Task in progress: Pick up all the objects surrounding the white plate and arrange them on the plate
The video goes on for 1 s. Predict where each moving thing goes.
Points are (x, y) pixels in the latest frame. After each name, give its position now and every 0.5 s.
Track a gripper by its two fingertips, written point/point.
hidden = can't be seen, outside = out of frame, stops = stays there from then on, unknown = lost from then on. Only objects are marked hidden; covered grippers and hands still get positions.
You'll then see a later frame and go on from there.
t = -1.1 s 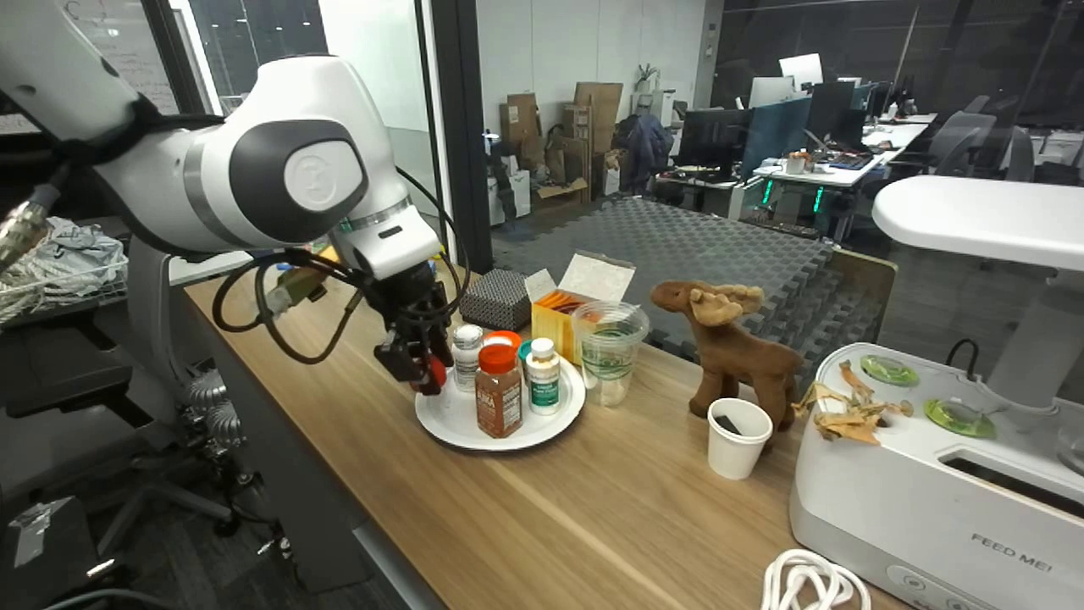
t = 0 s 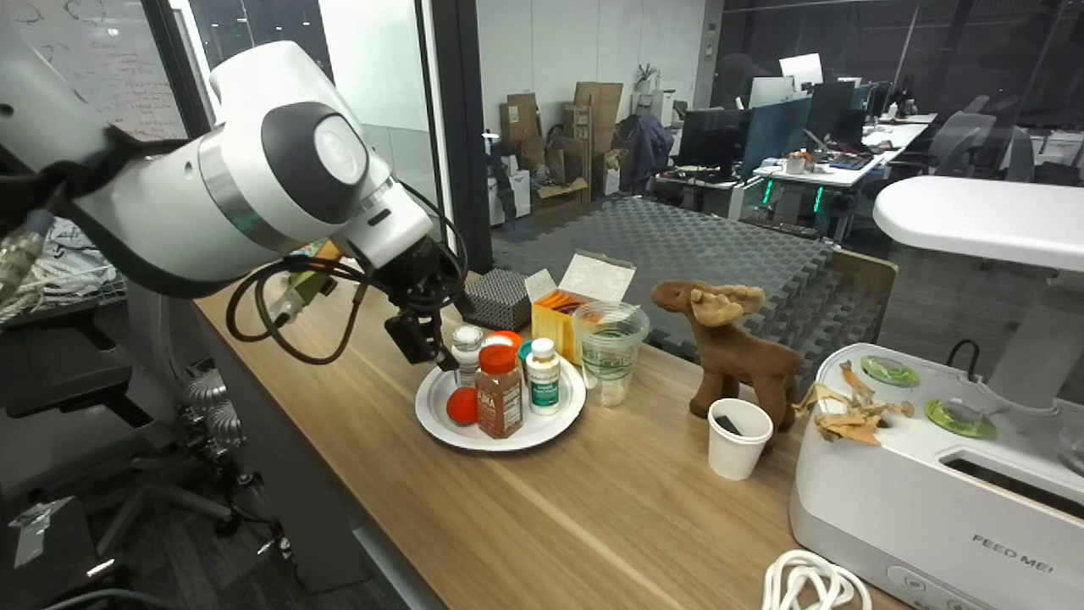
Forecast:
gripper: (451, 365)/(467, 314) (426, 342)/(446, 290) (298, 312)/(317, 269)

